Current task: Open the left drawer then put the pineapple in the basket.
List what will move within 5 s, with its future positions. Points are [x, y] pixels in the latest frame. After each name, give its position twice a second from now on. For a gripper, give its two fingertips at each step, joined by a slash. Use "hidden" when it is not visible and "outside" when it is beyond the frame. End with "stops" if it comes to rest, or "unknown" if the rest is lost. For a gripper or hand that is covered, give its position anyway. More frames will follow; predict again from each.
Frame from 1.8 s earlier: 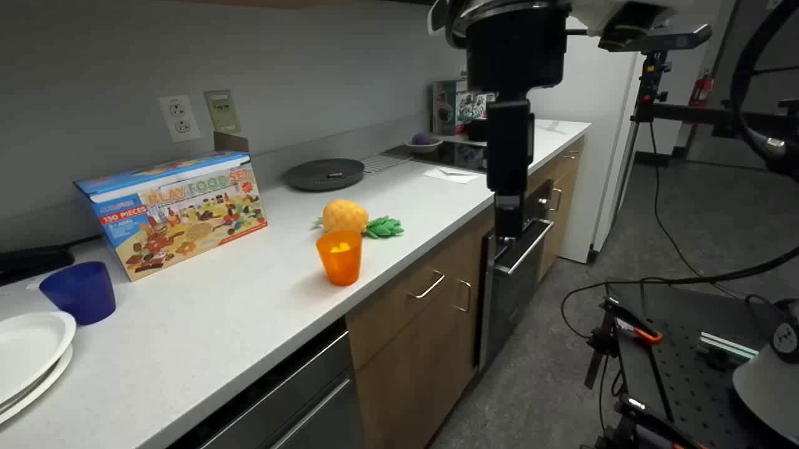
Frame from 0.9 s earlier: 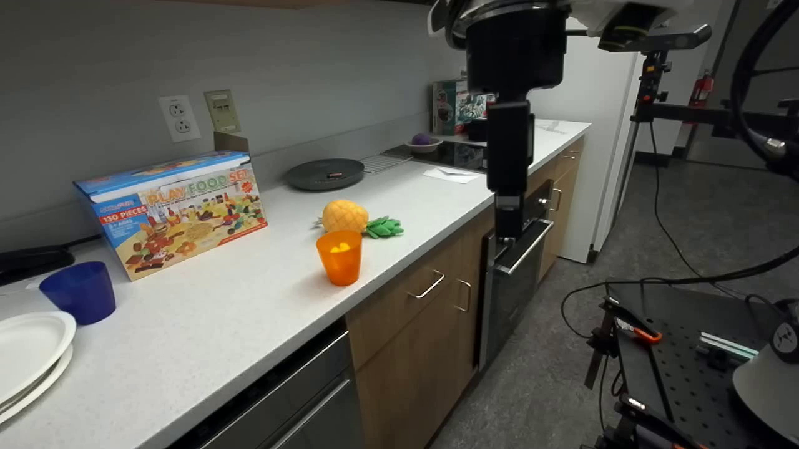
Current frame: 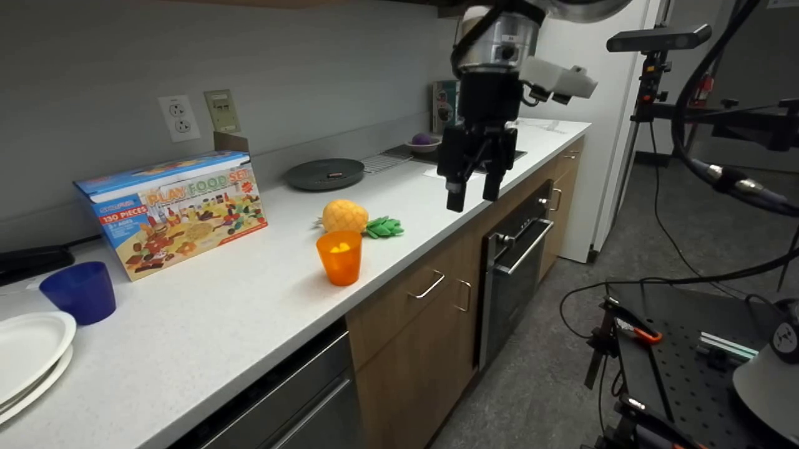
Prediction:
wooden drawer with metal handle: [419, 284] [419, 284] [419, 284] [419, 284] [419, 284] [419, 284] [419, 284] [419, 284] [421, 288] [424, 294] [427, 300]
gripper: [489, 198]/[457, 208] [482, 229]/[441, 232] [489, 247]/[447, 246] [491, 250]/[448, 250] [496, 267]/[455, 261] [490, 279]/[451, 270] [474, 286]/[438, 276] [470, 293]/[435, 282] [471, 296]/[436, 283] [483, 303]/[447, 287] [511, 312]/[472, 297]

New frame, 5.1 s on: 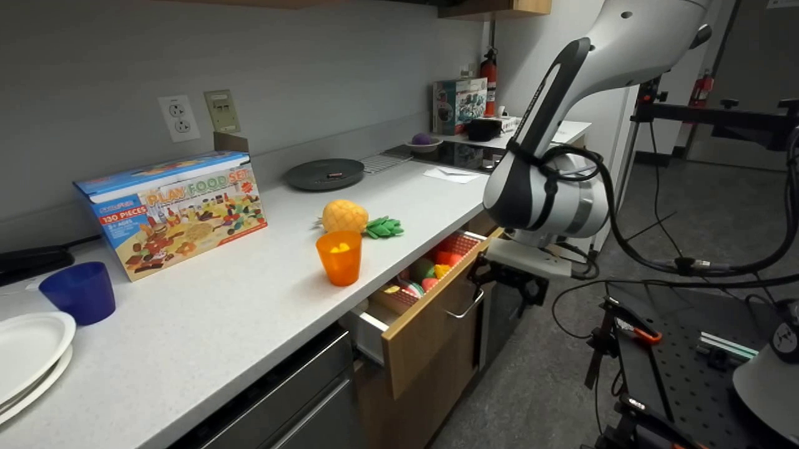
wooden drawer with metal handle: [427, 301] [434, 306] [440, 312] [448, 317] [456, 323] stops
red checkered basket of toy food: [421, 273] [432, 278] [444, 282] [455, 286] [464, 289] stops
gripper: [516, 314]/[476, 299] [548, 327]/[504, 311] [556, 333]/[511, 315] [569, 333]/[523, 320] [598, 350]/[551, 352] [607, 356]/[562, 363] [613, 339]/[569, 351] [623, 304]/[582, 329] [569, 230]/[531, 256] [551, 202]/[512, 224] [521, 198]/[486, 218]

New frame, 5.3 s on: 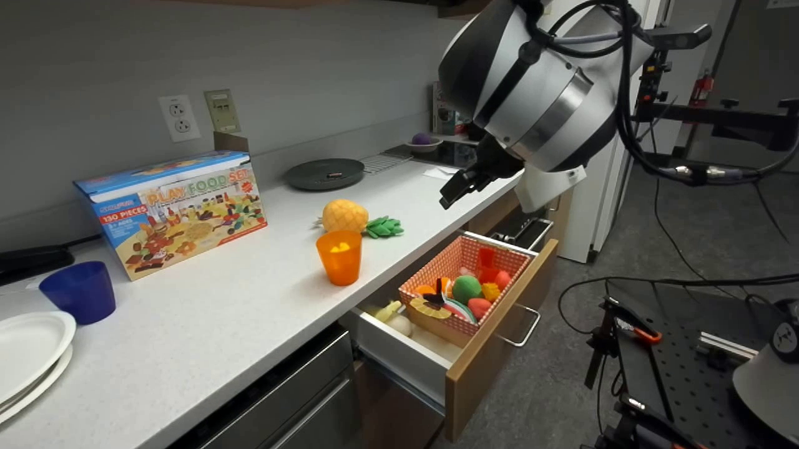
plush toy pineapple: [357, 221] [357, 221] [357, 221] [357, 221] [357, 221] [357, 221] [358, 221] [359, 222] [374, 223] [390, 225] [408, 229]
gripper: [475, 187]/[445, 204] [455, 180]/[428, 194] [451, 175]/[426, 190] [423, 164]/[407, 180] [398, 174]/[390, 193] [371, 180]/[365, 201] [339, 191]/[332, 212] [339, 197]/[331, 217] [336, 207]/[330, 220] [344, 212]/[342, 216] [385, 219]/[383, 222]

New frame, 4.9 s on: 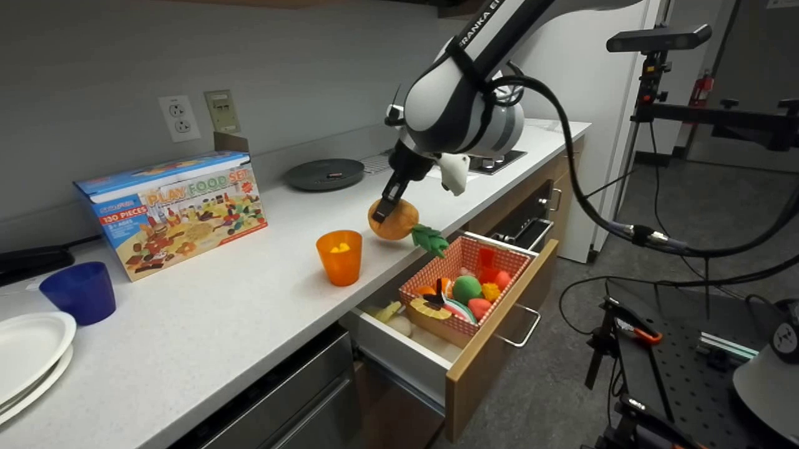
plush toy pineapple: [403, 226] [440, 250] [469, 256] [492, 248] [490, 250] [480, 256] [456, 268] [469, 281] stops
gripper: [379, 216]/[377, 219] [411, 243]/[410, 247] [441, 254]/[443, 257] [466, 248]/[468, 251] [461, 253]/[464, 256] [456, 262]/[460, 265] [431, 274]/[437, 279] [420, 283]/[442, 299] [424, 253]/[449, 275] [427, 215]/[446, 240] [454, 192]/[466, 213]

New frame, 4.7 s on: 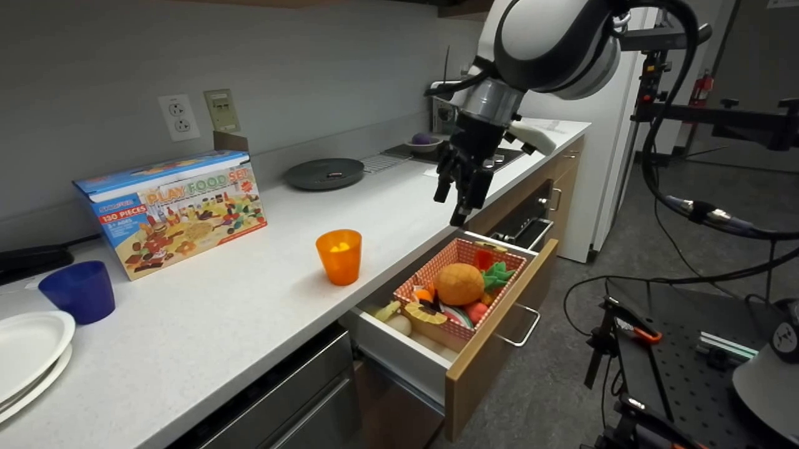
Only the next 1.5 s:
gripper: [439, 202]/[455, 225] [462, 188]/[472, 210] stops

